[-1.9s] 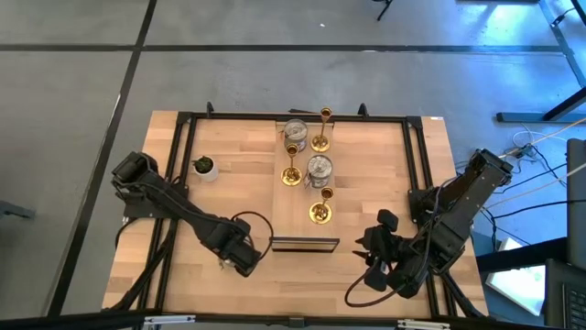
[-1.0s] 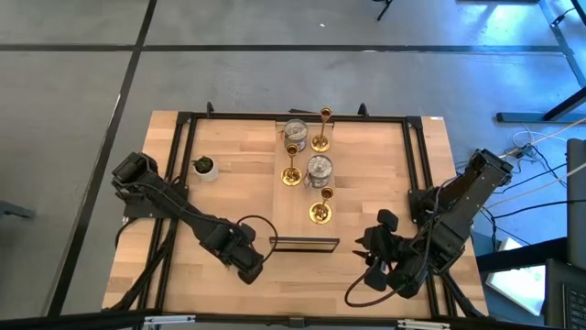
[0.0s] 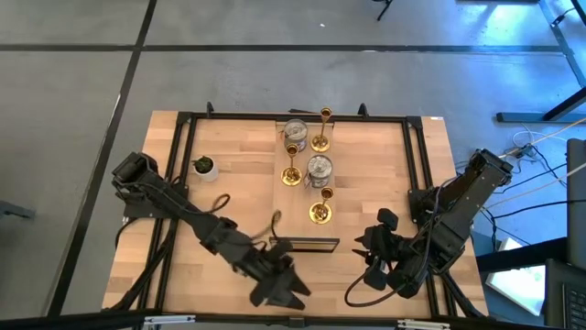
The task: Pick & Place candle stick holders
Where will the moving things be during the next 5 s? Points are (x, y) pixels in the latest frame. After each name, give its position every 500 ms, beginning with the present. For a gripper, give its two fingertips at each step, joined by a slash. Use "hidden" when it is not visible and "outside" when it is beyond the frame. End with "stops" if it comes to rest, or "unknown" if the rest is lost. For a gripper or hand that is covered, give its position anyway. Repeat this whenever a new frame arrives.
robot's left gripper: (307, 295)/(303, 309) (319, 267)/(303, 290) (322, 260)/(312, 284) (286, 227)/(289, 253) (254, 234)/(264, 261) (234, 243)/(254, 262) (237, 253)/(263, 259) (228, 277)/(256, 270) (226, 269)/(252, 262) stops

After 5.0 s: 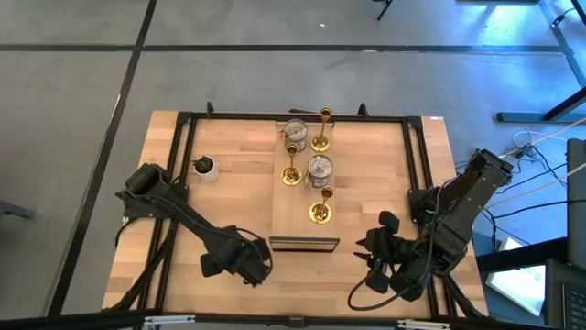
silver candle tin: hidden hidden hidden hidden hidden hidden hidden hidden (245, 258) (248, 263) (269, 225)
robot's left gripper: (226, 265)/(251, 258) (234, 266)/(258, 259) (236, 266)/(260, 261) (237, 266)/(261, 260) (243, 253)/(267, 250) (245, 248)/(268, 248) (238, 254)/(262, 254) (237, 254)/(261, 256) (237, 256)/(257, 258) (234, 259)/(255, 266) (261, 217)/(282, 227)

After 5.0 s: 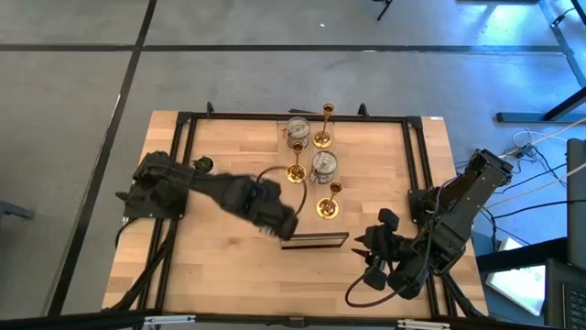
silver candle tin: (269, 225) (282, 211) (287, 204) (291, 204) (291, 203) stops
robot's left gripper: (261, 217)/(282, 227) (279, 199)/(296, 212) (286, 192)/(294, 213) (290, 196)/(292, 218) (290, 194)/(292, 218) (291, 194)/(294, 218) (293, 191)/(297, 216) (294, 188)/(298, 212) (296, 187)/(300, 212) (297, 185)/(300, 210) (303, 177)/(308, 203)
robot's right gripper: (352, 250)/(355, 240) (354, 248)/(358, 239) (346, 241)/(350, 233) (344, 234)/(348, 227) stops

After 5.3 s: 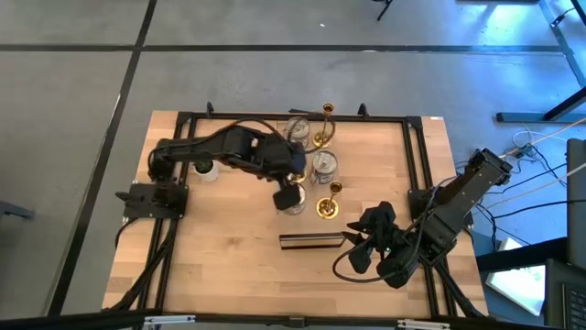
robot's left gripper: (293, 165)/(301, 190) (280, 174)/(283, 182) (271, 163)/(271, 163) (273, 171)/(273, 171) (286, 173)/(286, 173) (289, 179)/(289, 179) (289, 185)/(289, 185) (290, 181)/(290, 181) (270, 168)/(270, 168) (255, 177)/(255, 177) (251, 179)/(251, 179)
robot's right gripper: (342, 233)/(347, 225) (342, 233)/(347, 226) (345, 238)/(350, 231) (344, 236)/(348, 228) (343, 236)/(348, 229) (343, 235)/(347, 227) (342, 232)/(347, 224) (341, 230)/(346, 223) (350, 247)/(354, 239) (346, 248)/(351, 241) (377, 220)/(378, 220)

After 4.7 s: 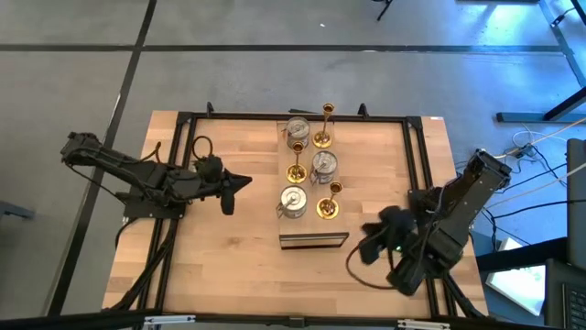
short gold candlestick holder: (330, 204) (330, 204) (330, 204) (330, 204) (330, 204) (330, 204) (328, 204) (324, 205) (319, 207) stops
robot's left gripper: (253, 180)/(253, 180) (251, 176)/(251, 176) (249, 167)/(249, 167) (257, 167)/(257, 167) (258, 170)/(258, 170) stops
robot's right gripper: (356, 231)/(360, 228) (381, 214)/(381, 214) (375, 231)/(375, 231) (369, 194)/(369, 194) (352, 188)/(352, 188) (339, 189)/(339, 189) (337, 188)/(337, 188) (335, 187)/(335, 187) (332, 183)/(332, 183) (334, 166)/(334, 166) (335, 159)/(335, 159)

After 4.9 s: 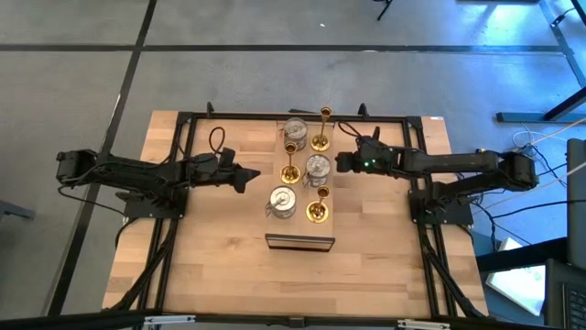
robot's left gripper: (261, 173)/(261, 173) (261, 175)/(261, 175) (260, 170)/(260, 170) (257, 157)/(257, 157) (262, 155)/(262, 155) (271, 151)/(271, 151) (274, 160)/(274, 160) (277, 179)/(277, 179) (275, 187)/(275, 187) stops
robot's right gripper: (336, 158)/(336, 158) (329, 159)/(329, 159) (326, 157)/(326, 157) (326, 171)/(326, 171) (334, 172)/(334, 172) (337, 178)/(337, 178) (337, 181)/(337, 181) (337, 181)/(337, 181) (336, 173)/(336, 173) (335, 167)/(335, 167) (333, 160)/(333, 160)

